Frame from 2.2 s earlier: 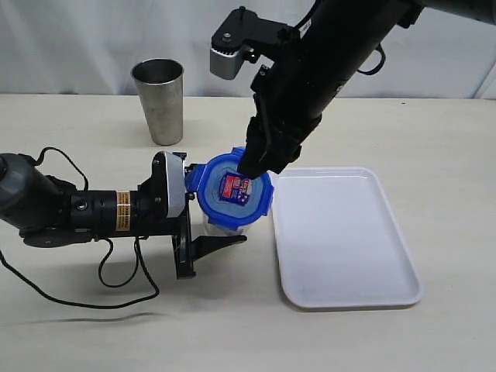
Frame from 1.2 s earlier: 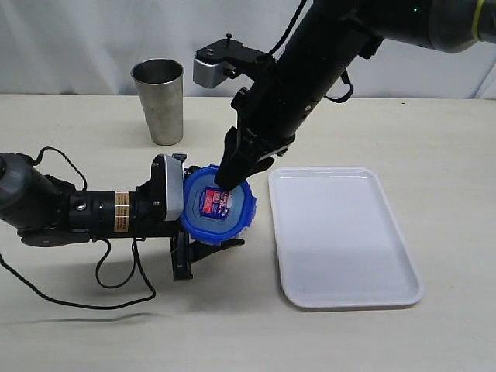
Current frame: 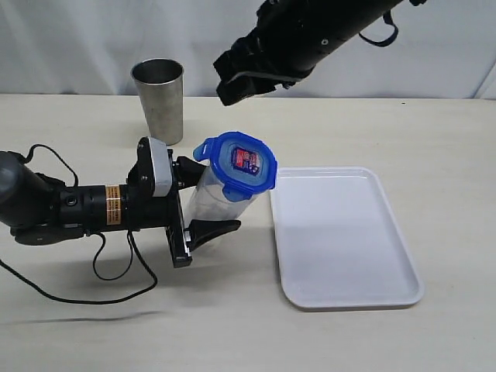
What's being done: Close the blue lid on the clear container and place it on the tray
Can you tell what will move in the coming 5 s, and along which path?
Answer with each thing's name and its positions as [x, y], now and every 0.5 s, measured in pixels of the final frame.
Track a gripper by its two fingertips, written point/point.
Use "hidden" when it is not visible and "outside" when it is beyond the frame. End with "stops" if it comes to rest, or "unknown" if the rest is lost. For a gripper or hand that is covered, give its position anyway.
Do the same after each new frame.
blue lid: [242, 163] [240, 162] [240, 157] [238, 153] [238, 151] [241, 152] [246, 153] [249, 161] [229, 162] [221, 145] [254, 128]
clear container: [221, 195] [219, 194] [216, 187] [212, 183] [212, 181] [213, 180] [215, 180] [222, 191] [223, 194] [229, 185] [254, 170]
robot's left gripper: [227, 178]/[238, 223] [221, 178]/[234, 221] [217, 173]/[232, 215] [213, 172]/[229, 212] [212, 171]/[228, 210] [209, 170]/[226, 207] [213, 165]/[229, 203] [223, 170]/[236, 211] [224, 171]/[237, 213] [227, 169]/[241, 203] [243, 147]/[257, 180]
robot's right gripper: [225, 95]/[247, 88] [218, 125]/[251, 118] [200, 143]/[232, 138] [199, 145]/[220, 141] [200, 151]/[220, 145] [224, 162]/[242, 151] [177, 128]/[196, 118] [214, 38]/[238, 28] [288, 175]/[290, 175] [299, 126]/[302, 126] [475, 2]/[480, 2]

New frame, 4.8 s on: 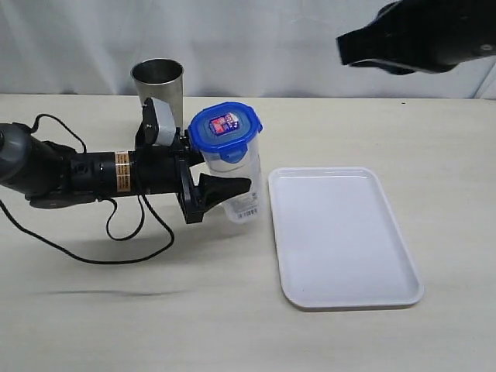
blue lid: [225, 128] [297, 127] [321, 120] [339, 149] [338, 153] [345, 156] [378, 153] [391, 111] [365, 133] [373, 129] [378, 132]
clear container: [235, 174] [283, 163] [297, 135] [306, 129] [302, 104] [312, 107] [340, 131] [382, 154] [359, 177] [361, 169] [367, 173]
robot's left gripper: [235, 151]/[248, 185] [279, 140]/[294, 178] [301, 117]/[304, 163] [312, 114]/[288, 154] [323, 92]/[285, 125] [329, 96]/[285, 122] [366, 130]/[347, 178] [378, 136]/[402, 176] [350, 155]/[378, 184] [351, 150]/[377, 181] [356, 153]/[383, 184]
robot's right gripper: [357, 45]/[361, 44] outside outside outside outside outside outside outside stops

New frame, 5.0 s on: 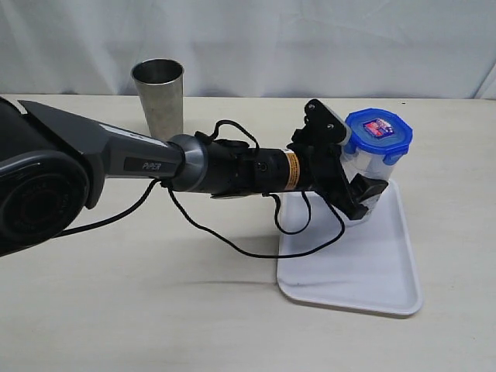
robot's left gripper: [356, 153]/[383, 184] [352, 149]/[386, 187] [351, 152]/[381, 194] [324, 149]/[353, 192] [311, 158]/[312, 159] [274, 149]/[274, 149] [202, 185]/[202, 185] [160, 210]/[160, 210] [149, 210]/[149, 210] [123, 185]/[123, 185] outside

